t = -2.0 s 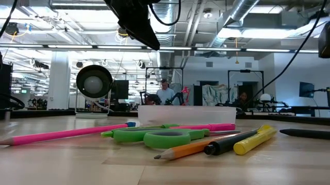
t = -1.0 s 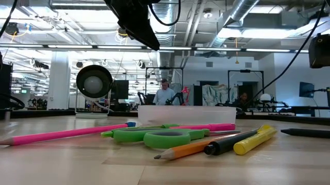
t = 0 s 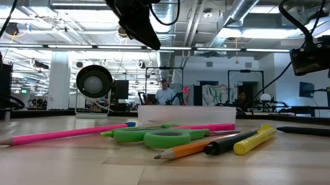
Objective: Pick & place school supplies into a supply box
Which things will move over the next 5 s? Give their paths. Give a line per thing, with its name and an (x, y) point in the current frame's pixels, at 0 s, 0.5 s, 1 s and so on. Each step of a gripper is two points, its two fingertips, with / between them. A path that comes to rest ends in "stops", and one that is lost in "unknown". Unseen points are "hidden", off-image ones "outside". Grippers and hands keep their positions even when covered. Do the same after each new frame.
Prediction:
slim black pen: (322, 132) (321, 132) (318, 128) (303, 112) (282, 92) (239, 78) (206, 76) hidden hidden hidden hidden
robot's left gripper: (159, 48)/(159, 46) (159, 48)/(160, 45) (159, 47)/(160, 45) (159, 47)/(160, 45) (159, 48)/(160, 45) (134, 44)/(134, 42) (111, 22)/(111, 19) (96, 39)/(97, 35) (96, 37)/(97, 33) (98, 35)/(100, 31) (114, 43)/(117, 36)
robot's right gripper: outside outside outside (311, 114)/(311, 114) (283, 93)/(283, 93) (241, 79)/(241, 79) (207, 77)/(207, 77) (194, 88)/(194, 88) (196, 101)/(196, 101) (187, 87)/(189, 88) (199, 35)/(198, 39)

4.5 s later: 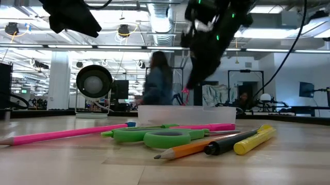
pink pencil with blue eraser: (67, 134) (67, 134) (67, 134) (67, 134) (68, 134) (68, 131) (68, 129) (69, 129) (98, 113) (128, 96) (151, 88)
robot's left gripper: (98, 35)/(100, 31) (114, 43)/(117, 36) (123, 81)/(128, 73) (113, 107)/(116, 104) (102, 127)/(104, 125) (80, 141)/(82, 142) (79, 142)/(79, 142) (87, 135)/(87, 135) (99, 113)/(99, 113) (130, 92)/(130, 92) (172, 83)/(172, 83)
robot's right gripper: (187, 87)/(189, 88) (199, 35)/(198, 39) (227, 36)/(225, 40) (241, 37)/(239, 42) stops

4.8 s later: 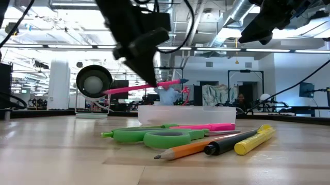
pink pencil with blue eraser: (145, 86) (160, 91) (175, 96) (187, 99) hidden hidden hidden hidden hidden hidden hidden
robot's left gripper: (155, 86)/(155, 86) (181, 83)/(181, 83) (187, 88)/(187, 88) (188, 98)/(189, 98) (184, 99)/(189, 99) (197, 55)/(201, 54) (182, 57)/(184, 57) (165, 62)/(164, 62) (141, 62)/(139, 62) (122, 70)/(120, 70) (129, 67)/(127, 66)
robot's right gripper: (242, 36)/(239, 41) (242, 34)/(240, 40) (245, 30)/(243, 36) (252, 26)/(249, 33) (251, 26)/(248, 33) (242, 28)/(241, 35) (249, 18)/(246, 27) (276, 20)/(272, 33) (322, 30)/(319, 48) outside outside

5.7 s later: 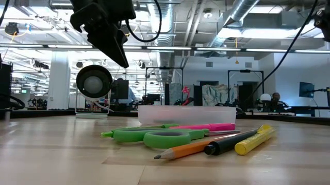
robot's left gripper: (128, 67)/(125, 65) (127, 66)/(124, 65) (127, 67)/(123, 66) (127, 67)/(123, 65) (127, 67)/(125, 65) (136, 62)/(135, 60) stops
robot's right gripper: outside outside outside outside outside outside (271, 66)/(271, 66) (272, 97)/(276, 98) (294, 118)/(302, 119) (325, 143)/outside (327, 145)/(328, 144)

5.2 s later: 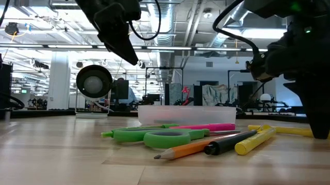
yellow marker: (299, 132) (296, 129) (294, 126) (289, 128) (285, 130) (284, 128) (284, 131) (286, 131) stops
robot's right gripper: (325, 144)/(326, 144) (303, 134)/(304, 134) (305, 120)/(305, 120) (285, 100)/(285, 100) (286, 128)/(290, 128) (289, 132)/(293, 132) (290, 131)/(294, 130) (292, 133)/(293, 133) (292, 134)/(293, 134) (292, 134)/(293, 134) (289, 133)/(290, 133)

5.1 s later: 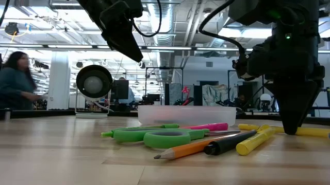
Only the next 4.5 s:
yellow marker: (287, 131) (291, 117) (292, 99) (266, 82) (207, 80) (190, 80) hidden hidden hidden hidden
robot's left gripper: (141, 60)/(142, 58) (141, 60)/(142, 58) (141, 60)/(142, 58) (143, 58)/(144, 56) (144, 57)/(146, 55) (143, 58)/(145, 56) (144, 58)/(146, 55) (143, 60)/(145, 55) (157, 75)/(161, 67) (154, 108)/(160, 100)
robot's right gripper: (290, 132)/(291, 132) (296, 119)/(296, 118) (295, 101)/(296, 100) (269, 82)/(270, 81) (202, 82)/(203, 83) (191, 82)/(192, 82) (191, 82)/(193, 82) (208, 58)/(210, 59) (242, 37)/(242, 42) (270, 32)/(266, 39)

